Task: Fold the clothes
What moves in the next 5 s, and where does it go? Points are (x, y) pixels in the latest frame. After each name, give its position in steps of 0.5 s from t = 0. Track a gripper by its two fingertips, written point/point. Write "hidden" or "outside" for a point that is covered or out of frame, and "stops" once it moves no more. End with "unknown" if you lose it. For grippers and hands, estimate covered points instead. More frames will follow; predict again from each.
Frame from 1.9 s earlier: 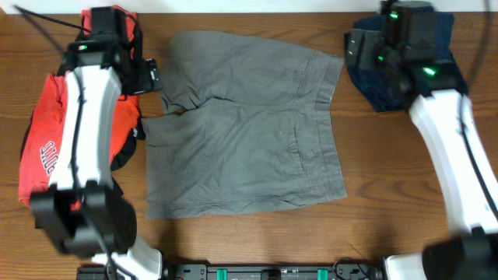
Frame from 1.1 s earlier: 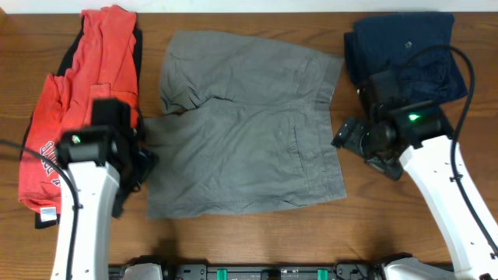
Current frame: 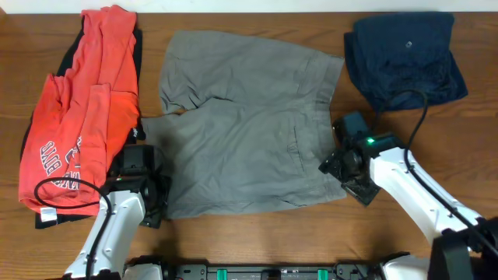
grey shorts: (246, 128) (246, 128) (244, 124) (248, 127) (263, 138) (266, 149) (262, 139) (261, 134) stops
robot's left gripper: (153, 216)/(161, 189) (152, 217)/(160, 190) (152, 197)/(152, 196) (157, 196)/(157, 196) (142, 189)/(143, 188) (137, 172)/(137, 171) (155, 119)/(156, 119) (179, 100)/(180, 100) (166, 107)/(195, 90) (152, 112)/(187, 105) (155, 105)/(190, 103)
robot's right gripper: (329, 172)/(357, 195) (321, 178)/(345, 198) (326, 182)/(326, 183) (345, 172)/(345, 172) (364, 184)/(364, 184) (365, 179)/(365, 179) (355, 150)/(355, 150) (355, 132)/(355, 132) (346, 113)/(378, 128) (347, 124)/(382, 135) (356, 132)/(363, 135)

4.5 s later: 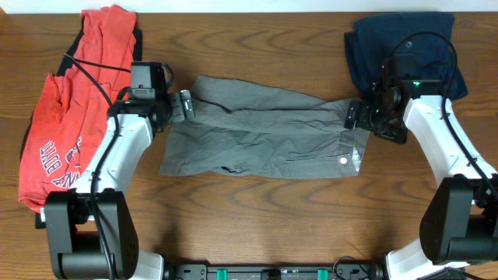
grey shorts: (261, 133) (261, 133) (261, 133) (252, 134) (252, 137) (294, 127) (272, 124) (253, 127) (238, 130) (259, 121) (301, 113)
robot's left gripper: (152, 112)/(187, 105) (155, 105)/(190, 103) (156, 104)/(191, 103) (157, 108)/(191, 107) (157, 111)/(191, 109) (157, 118)/(192, 115) stops
robot's right gripper: (347, 124)/(382, 135) (356, 132)/(363, 135) (353, 129)/(381, 140) (341, 125)/(356, 131) (343, 140)/(343, 140) (393, 106)/(393, 106) (304, 85)/(305, 85) (238, 106)/(238, 106) (228, 107)/(228, 107) (316, 70)/(316, 70) (367, 68)/(367, 68)

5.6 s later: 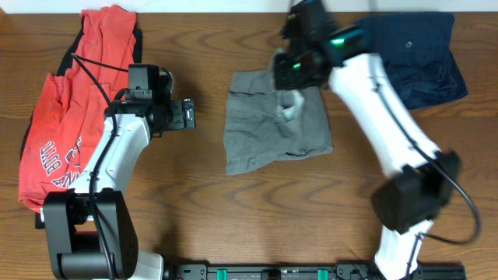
grey shorts: (275, 120) (271, 119) (271, 119) (271, 119) (271, 119) (274, 117) (280, 112) (284, 104) (287, 101) (289, 98) (299, 90)
robot's left gripper: (157, 118)/(192, 114) (157, 118)/(192, 114) (157, 118)/(191, 114) (155, 118)/(189, 114) (155, 119)/(189, 114) (148, 122)/(182, 113) stops
robot's right gripper: (276, 82)/(276, 82) (219, 111)/(250, 106) (246, 87)/(271, 82) (232, 133)/(232, 133) (245, 119)/(258, 116) (264, 138)/(284, 133) (291, 120)/(314, 114) (264, 106)/(289, 92) (237, 133)/(264, 113) (257, 120)/(263, 116) (282, 110)/(282, 110)

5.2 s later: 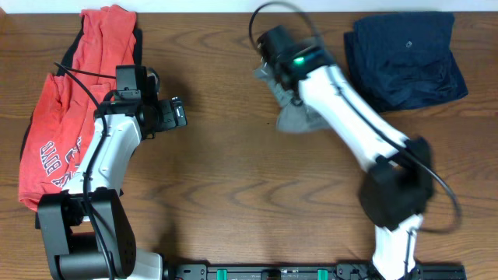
grey shorts: (303, 87) (331, 33) (401, 22) (405, 25) (408, 42) (409, 47) (408, 48) (406, 53) (405, 58) stops
folded navy garment: (404, 61) (404, 61) (404, 61) (404, 61) (404, 61) (404, 61) (404, 61) (403, 65) (402, 72) stops
robot's right gripper: (294, 85)/(294, 85) (355, 21)/(356, 20) outside outside (416, 59)/(433, 36) (417, 24)/(458, 13) (385, 38)/(418, 37) (379, 45)/(410, 45) (406, 21)/(447, 21) outside (468, 8)/outside

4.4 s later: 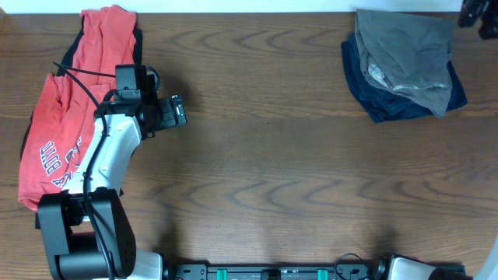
robot's left gripper: (148, 121)/(182, 112) (148, 121)/(182, 112) (148, 121)/(181, 112) (148, 121)/(182, 112) (148, 121)/(182, 112) (148, 121)/(182, 112) (148, 121)/(182, 112) (147, 119)/(181, 110) (128, 108)/(169, 103) (131, 146)/(173, 146) (138, 158)/(178, 159)
robot's right gripper: outside outside (412, 73)/(479, 60) (369, 147)/(414, 143) (360, 158)/(401, 155) stops

